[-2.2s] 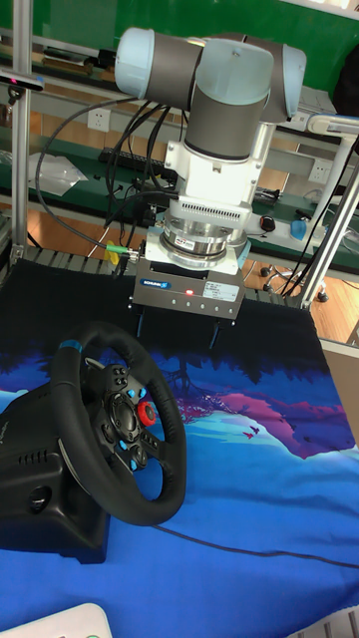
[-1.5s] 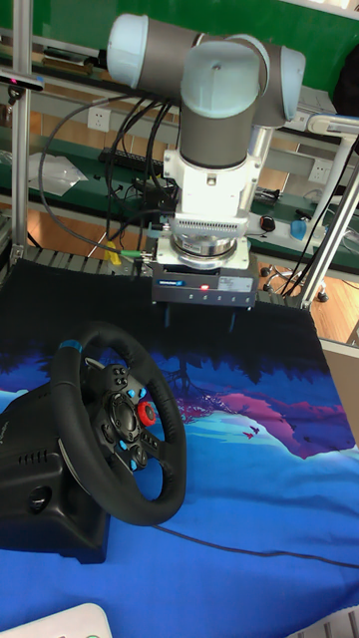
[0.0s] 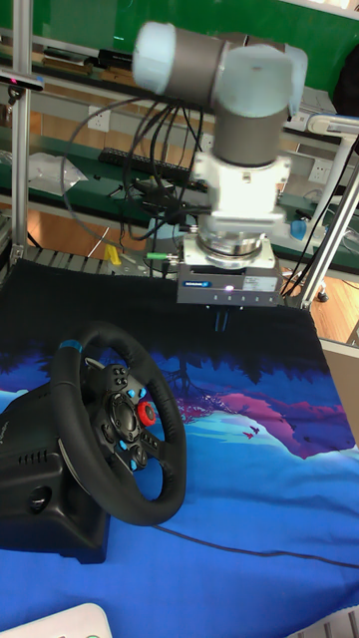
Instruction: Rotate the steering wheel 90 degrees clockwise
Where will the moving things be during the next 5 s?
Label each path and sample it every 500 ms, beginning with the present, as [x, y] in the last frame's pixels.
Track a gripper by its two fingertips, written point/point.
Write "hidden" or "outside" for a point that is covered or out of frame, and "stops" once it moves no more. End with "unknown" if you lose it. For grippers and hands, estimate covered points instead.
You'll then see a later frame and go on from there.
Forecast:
parallel two-finger gripper: [217, 331]/[224, 331] [208, 346]/[213, 348] [201, 360]/[206, 361] [196, 366]/[200, 368] [193, 365]/[197, 367] [192, 358]/[197, 359] [196, 358]/[201, 359] [200, 358]/[205, 359] [201, 358]/[206, 359] [190, 355]/[195, 357] [179, 353]/[184, 355]

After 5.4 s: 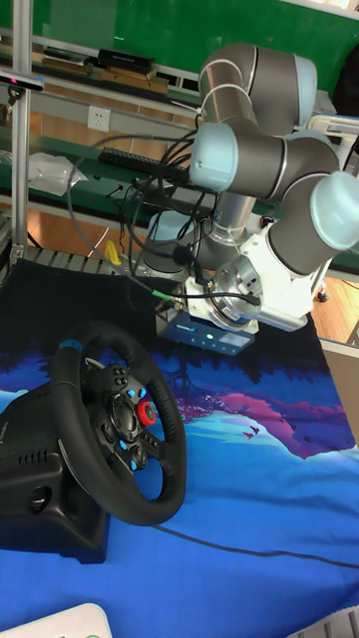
parallel two-finger gripper: [170, 351]/[174, 353] [162, 343]/[167, 345] [169, 357]/[174, 359] [177, 370]/[183, 372] [189, 376]/[195, 379] [201, 383]/[208, 385] [200, 404]/[207, 406] [198, 425]/[206, 427] [192, 424]/[199, 426] [184, 417]/[191, 419] [177, 410]/[183, 412]

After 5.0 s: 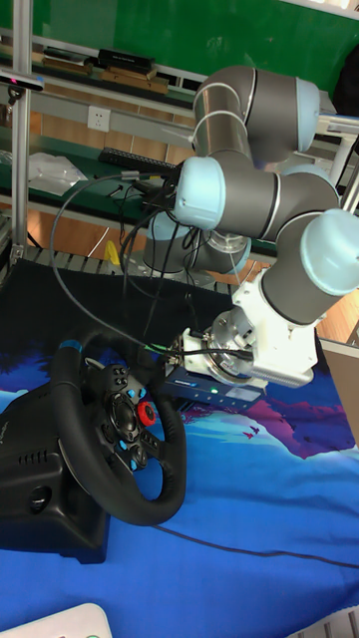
parallel two-finger gripper: [177, 410]/[183, 412] [169, 423]/[175, 425] [163, 436]/[169, 438] [159, 449]/[165, 451] [158, 456]/[164, 458] [162, 452]/[168, 455] [166, 449]/[172, 451] [162, 450]/[168, 452] [152, 454]/[158, 457] [151, 458]/[157, 460] [149, 461]/[155, 463]

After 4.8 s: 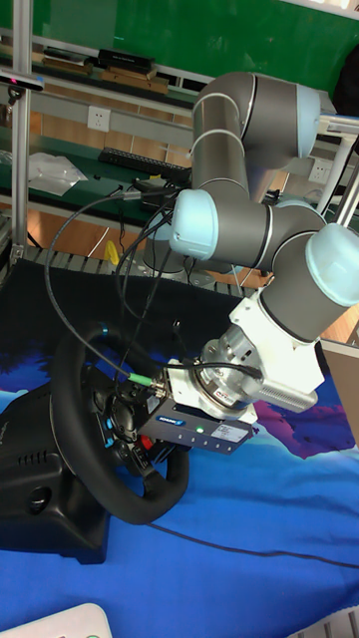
parallel two-finger gripper: [151, 460]/[157, 463] [147, 461]/[153, 464] [148, 462]/[154, 465] [155, 463]/[161, 465] [164, 464]/[170, 466] [173, 464]/[179, 466] [172, 465]/[179, 466] [165, 465]/[172, 467] [156, 469]/[162, 470] [149, 469]/[155, 471] [145, 469]/[151, 471]

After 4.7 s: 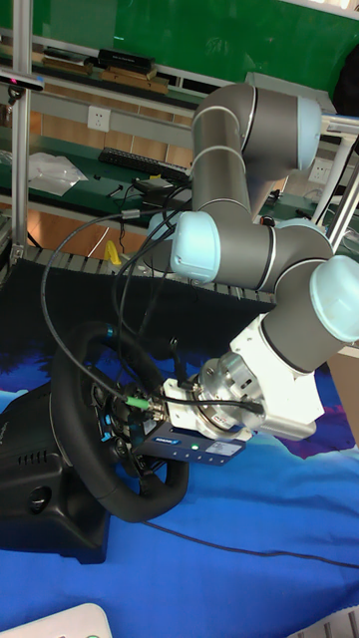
parallel two-finger gripper: [146, 469]/[153, 471] [144, 469]/[150, 471] [141, 468]/[147, 470] [139, 467]/[144, 470] [139, 469]/[144, 472] [140, 472]/[145, 474] [140, 474]/[146, 477] [135, 474]/[141, 476] [130, 473]/[136, 476] [127, 472]/[132, 475] [123, 471]/[129, 474]

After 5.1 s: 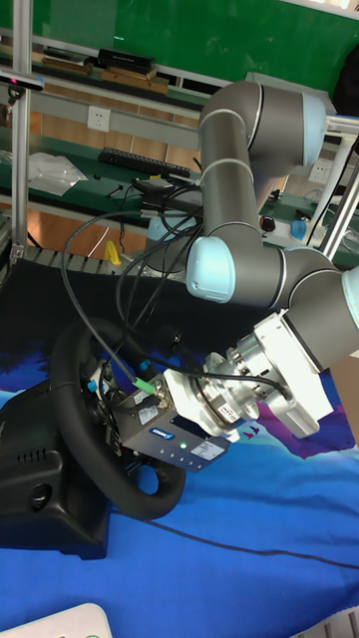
parallel two-finger gripper: [123, 470]/[128, 473] [125, 470]/[130, 473] [128, 469]/[133, 472] [130, 472]/[135, 474] [131, 478]/[137, 480] [129, 475]/[135, 477] [127, 472]/[133, 475] [128, 471]/[133, 473] [129, 468]/[134, 471] [130, 464]/[135, 467] [127, 461]/[133, 464]

